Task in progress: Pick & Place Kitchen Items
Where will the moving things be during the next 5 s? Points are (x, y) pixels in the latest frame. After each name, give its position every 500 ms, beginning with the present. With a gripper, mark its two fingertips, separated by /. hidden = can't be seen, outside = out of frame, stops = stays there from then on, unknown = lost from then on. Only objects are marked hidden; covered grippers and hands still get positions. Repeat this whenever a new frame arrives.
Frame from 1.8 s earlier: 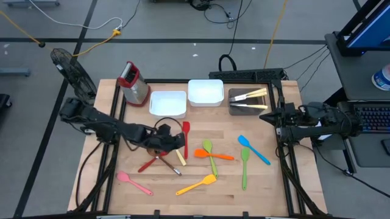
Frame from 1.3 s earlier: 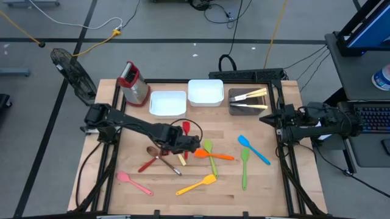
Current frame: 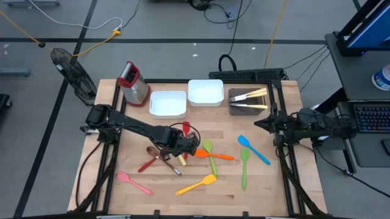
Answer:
robot's left gripper: (184, 149)/(187, 147) (184, 149)/(188, 147) (176, 152)/(183, 147) (175, 155)/(185, 149) (174, 158)/(184, 152) (173, 157)/(184, 152) (173, 157)/(183, 152) (172, 154)/(182, 148) (174, 154)/(184, 148) (173, 154)/(181, 148) (176, 150)/(177, 149)

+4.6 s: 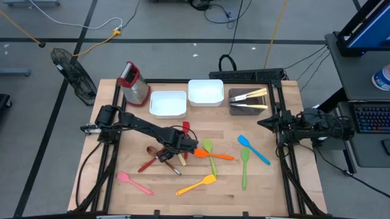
knife with cream handle: (175, 148) (174, 148) (174, 148) (174, 148) (174, 147) (175, 145) (174, 142) (179, 136) (189, 130) (198, 124) (204, 120)
robot's left gripper: (173, 153)/(181, 148) (176, 149)/(177, 149) (176, 150)/(177, 149) (176, 150)/(177, 149) (177, 149)/(178, 148) (177, 149)/(178, 148) (173, 145)/(175, 145) (182, 138)/(183, 137) (193, 132)/(194, 132) (201, 127)/(202, 126) (207, 122)/(208, 122)
robot's right gripper: (257, 123)/(257, 123) (257, 123)/(257, 123) (257, 123)/(257, 123) (257, 123)/(257, 123) (257, 123)/(257, 123) (257, 123)/(257, 123) (257, 123)/(257, 123) (257, 121)/(257, 121) (252, 127)/(252, 127) (242, 138)/(242, 138) (235, 140)/(235, 136)

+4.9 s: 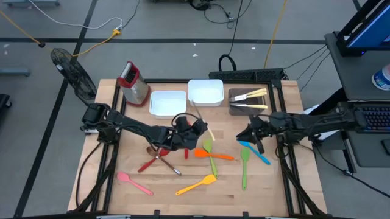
robot's right gripper: (236, 139)/(236, 137) (231, 138)/(229, 132) (225, 133)/(223, 128) (220, 132)/(217, 129) (216, 132)/(214, 129) stops

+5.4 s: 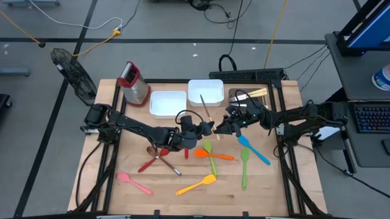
knife with cream handle: (210, 117) (210, 116) (211, 112) (215, 105) (221, 96) (226, 90) (230, 86) (239, 86) (244, 93) (248, 95) (249, 96)
robot's left gripper: (208, 123)/(213, 121) (207, 123)/(213, 122) (205, 124)/(211, 123) (187, 123)/(194, 122) (174, 130)/(180, 129) (170, 128)/(175, 129) (178, 121)/(180, 126) (179, 116)/(181, 121) (175, 110)/(176, 116) (163, 112)/(162, 117) (162, 113)/(162, 118)
robot's right gripper: (213, 131)/(213, 131) (213, 129)/(213, 128) (214, 125)/(213, 124) (218, 118)/(218, 117) (224, 111)/(224, 110) (224, 103)/(224, 102) (237, 96)/(238, 94) (249, 94)/(250, 91) (255, 95)/(256, 92) (262, 95)/(262, 92) (266, 97)/(266, 94)

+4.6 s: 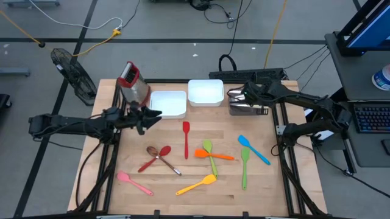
robot's right gripper: (263, 96)/(263, 93) (267, 98)/(267, 95) (265, 97)/(265, 94) (263, 96)/(262, 93) (264, 96)/(262, 89) (265, 94)/(263, 87) (265, 93)/(265, 86) (258, 99)/(260, 93) (250, 108)/(253, 101) stops

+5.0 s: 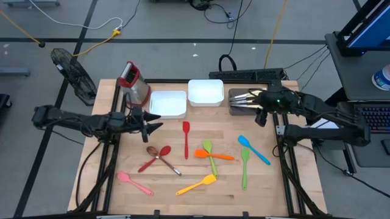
robot's left gripper: (161, 116)/(163, 123) (165, 120)/(168, 127) (175, 126)/(179, 133) (179, 138)/(184, 143) (179, 148)/(185, 151) (172, 156)/(179, 156) (166, 161)/(174, 159) (177, 161)/(183, 161) (174, 160)/(181, 157) (173, 167)/(179, 163) (169, 167)/(176, 162)
robot's right gripper: (249, 108)/(252, 102) (252, 112)/(254, 106) (260, 111)/(262, 104) (265, 114)/(266, 108) (267, 114)/(268, 107) (259, 119)/(259, 113) (255, 122)/(255, 116) (255, 123)/(254, 117) (249, 119)/(249, 113) stops

